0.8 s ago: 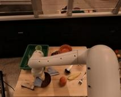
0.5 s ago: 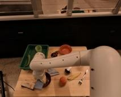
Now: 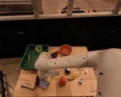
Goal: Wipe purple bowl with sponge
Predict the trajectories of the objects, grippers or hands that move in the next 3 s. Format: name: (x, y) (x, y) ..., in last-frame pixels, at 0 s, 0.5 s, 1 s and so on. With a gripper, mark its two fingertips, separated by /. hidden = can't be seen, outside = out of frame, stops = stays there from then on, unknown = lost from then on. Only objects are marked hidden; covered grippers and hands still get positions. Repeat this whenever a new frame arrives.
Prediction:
blue sponge: (44, 84) (42, 81) (41, 77) (38, 80) (40, 83) (44, 83) (45, 80)
robot's right gripper: (45, 82)/(43, 81) (47, 77)/(45, 77) (43, 75)/(41, 74) (38, 78)/(36, 78) (41, 82)/(39, 82) (45, 82)/(43, 81) (47, 78)/(45, 77)

